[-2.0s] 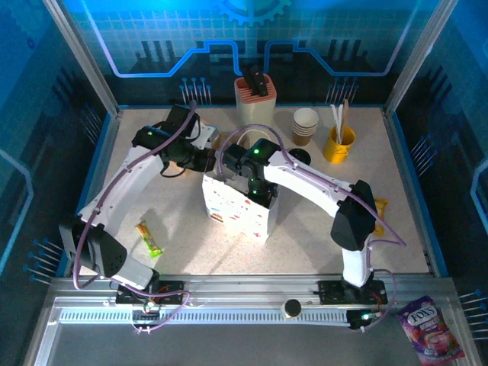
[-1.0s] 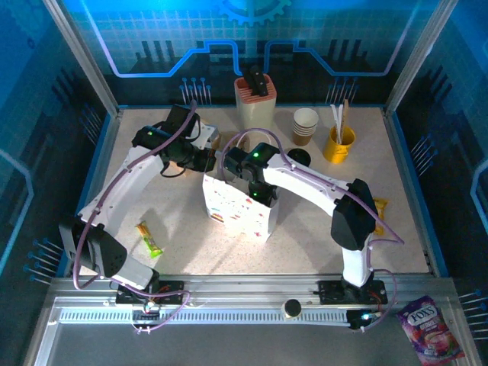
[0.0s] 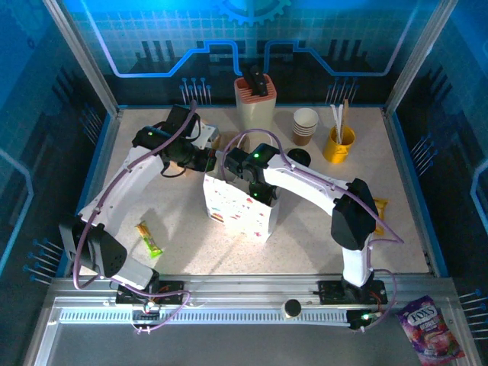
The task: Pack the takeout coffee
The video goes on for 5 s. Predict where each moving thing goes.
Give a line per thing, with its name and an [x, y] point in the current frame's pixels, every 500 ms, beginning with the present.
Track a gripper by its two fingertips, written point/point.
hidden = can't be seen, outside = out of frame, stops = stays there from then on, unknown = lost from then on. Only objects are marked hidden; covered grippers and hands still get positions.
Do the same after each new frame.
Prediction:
robot's right gripper: [257, 215]/[265, 201] [257, 215]/[265, 201] [258, 215]/[265, 201] [258, 215]/[266, 201] [259, 217]/[267, 203] [255, 219]/[266, 201] [250, 218]/[263, 197] [246, 214]/[260, 192] [242, 209]/[256, 188] [239, 202]/[254, 180] [272, 151]/[292, 137]

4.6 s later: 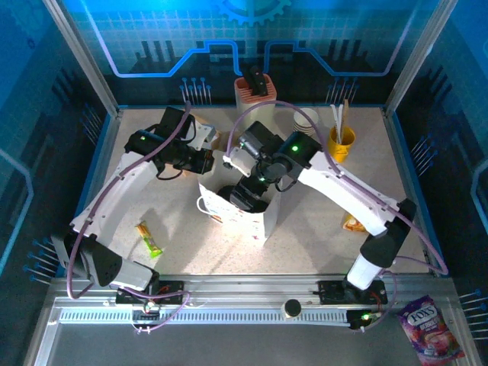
white wrapped straw: [337, 128] [337, 128] [337, 128] [337, 128] [337, 128] [337, 128] [337, 128] [337, 128] [338, 128] [340, 121] [325, 109]
robot's left gripper: [211, 165]/[211, 165] [205, 161]/[219, 165] [197, 148]/[217, 153] [187, 137]/[209, 141] [183, 140]/[205, 143] stops
robot's right gripper: [237, 200]/[251, 178] [292, 137]/[315, 128] [332, 122]/[352, 124] [326, 119]/[345, 119] [329, 118]/[341, 117] [333, 117]/[337, 117] [339, 112]/[339, 112] [332, 108]/[344, 106] [331, 112]/[335, 112] [335, 107]/[337, 106] [332, 73]/[335, 73]

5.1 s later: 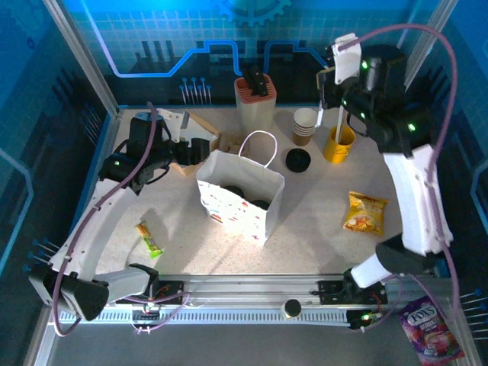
white wrapped straw: [321, 106] [279, 149] [252, 182] hidden hidden hidden hidden hidden hidden hidden hidden
white wrapped straw: [339, 128] hidden [339, 128] [339, 128] [339, 128] [339, 128] [339, 128] [339, 126] [337, 125] [334, 123] [322, 117]
robot's left gripper: [185, 141]/[207, 144] [182, 141]/[204, 143] [182, 142]/[203, 144] [184, 142]/[205, 145] [197, 138]/[214, 137] [200, 130]/[216, 127] [201, 133]/[218, 130] [202, 133]/[218, 130] [202, 137]/[219, 134] stops
robot's right gripper: [323, 74]/[325, 73] [274, 121]/[276, 119] [234, 162]/[236, 160] [239, 158]/[243, 154] [329, 105]/[339, 107] [335, 112]/[344, 114] [337, 111]/[342, 112] [339, 110]/[341, 110] [345, 90]/[347, 91] [342, 89]/[344, 89] [327, 83]/[328, 83]

